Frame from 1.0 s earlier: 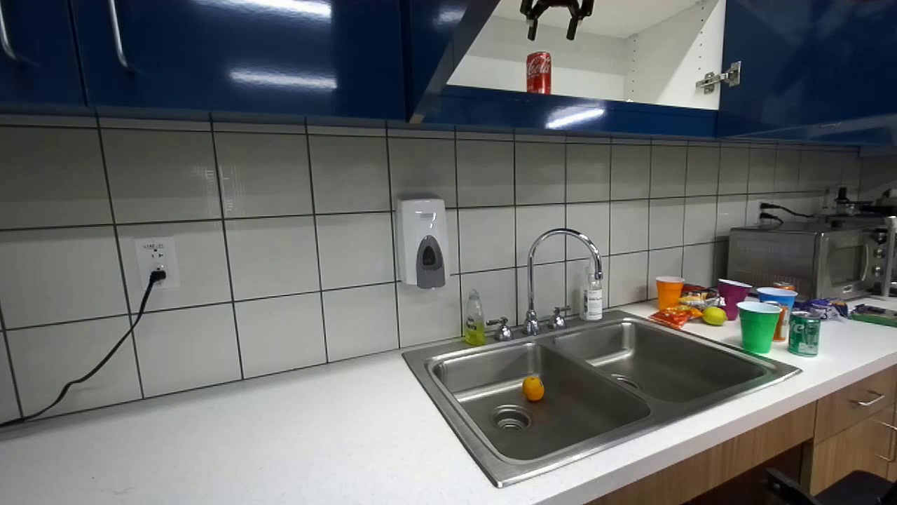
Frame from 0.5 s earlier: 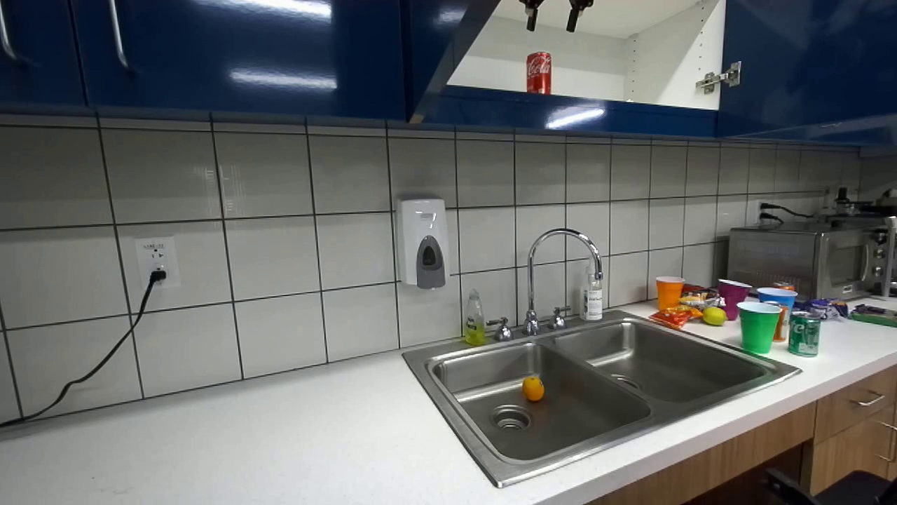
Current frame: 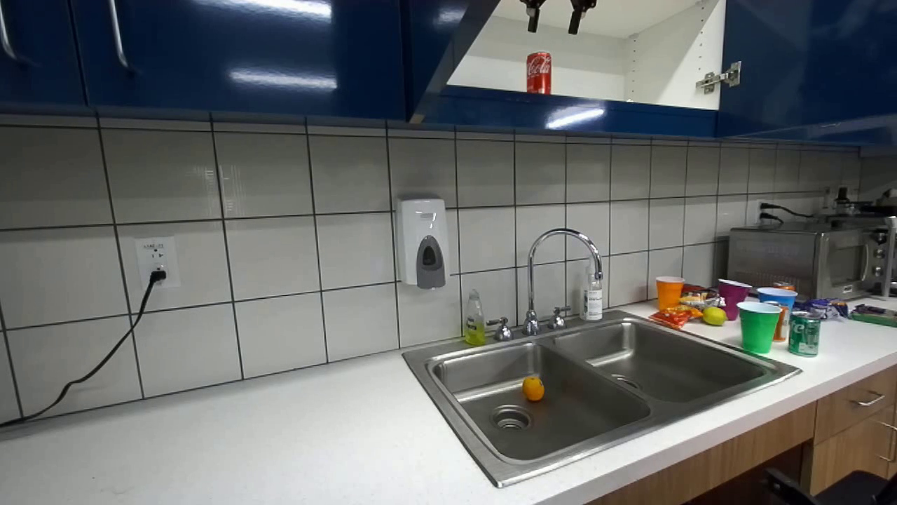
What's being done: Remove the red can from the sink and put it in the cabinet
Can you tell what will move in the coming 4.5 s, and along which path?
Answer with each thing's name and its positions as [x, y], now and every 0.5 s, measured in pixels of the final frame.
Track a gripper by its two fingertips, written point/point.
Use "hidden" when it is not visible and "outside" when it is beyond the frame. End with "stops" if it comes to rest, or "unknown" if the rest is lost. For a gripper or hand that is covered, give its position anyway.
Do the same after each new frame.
gripper: [571, 33]/[535, 33] [580, 37]/[543, 36] [581, 51]/[544, 53] [583, 76]/[546, 77] [580, 108]/[544, 110] [583, 139]/[546, 142] [584, 161]/[548, 166] [584, 182]/[547, 188] stops

